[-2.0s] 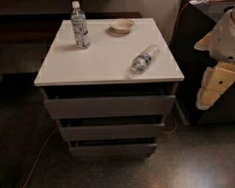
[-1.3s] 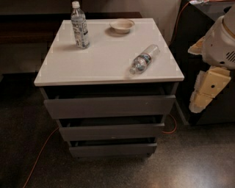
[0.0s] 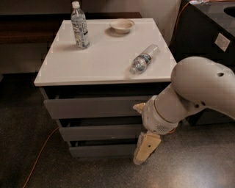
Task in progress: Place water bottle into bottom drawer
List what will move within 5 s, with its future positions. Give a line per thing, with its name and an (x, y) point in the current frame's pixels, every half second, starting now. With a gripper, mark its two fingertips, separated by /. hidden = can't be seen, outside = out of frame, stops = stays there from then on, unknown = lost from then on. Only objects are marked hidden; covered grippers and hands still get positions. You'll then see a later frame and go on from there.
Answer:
gray drawer: (113, 147) (113, 143) stops
robot gripper: (134, 107)/(137, 162) (134, 108)/(137, 163) (123, 113)/(126, 164) (100, 124)/(105, 170) (86, 138)/(92, 178) (88, 147)/(96, 186) (90, 151)/(98, 187) (92, 151)/(99, 187) (98, 151)/(103, 187) (107, 147)/(109, 183) (115, 144)/(117, 178)

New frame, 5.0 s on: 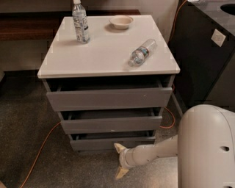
gray drawer: (113, 141) (113, 141) (113, 141) (113, 141) (113, 141) (113, 141) (113, 141) (113, 142) (113, 144) (113, 145) (113, 148)
robot gripper: (115, 144)/(117, 178) (122, 141)/(124, 173) (126, 138)/(129, 169) (130, 137)/(131, 165) (131, 135)/(132, 162) (130, 134)/(130, 157) (129, 135)/(129, 150) (128, 136)/(128, 145) (128, 138)/(128, 146) (127, 141)/(127, 147) (125, 144)/(125, 146)

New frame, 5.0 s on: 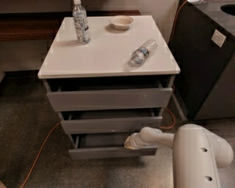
robot gripper: (125, 144)/(125, 146) (122, 147)/(122, 149) (114, 153)/(114, 156) (111, 162)/(112, 164) (106, 167)/(106, 170) (99, 171)/(99, 174) (97, 172)/(98, 175) (98, 170)/(99, 173) (101, 166)/(102, 169) (106, 158)/(107, 161) (111, 152)/(111, 155)

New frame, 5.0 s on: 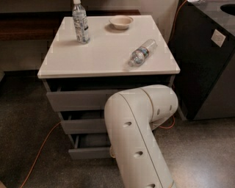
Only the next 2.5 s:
robot gripper: (111, 152)/(111, 155) (113, 148)/(114, 151) (113, 147)/(114, 149) (113, 143)/(114, 152) (125, 138)/(123, 161) (136, 133)/(132, 169)

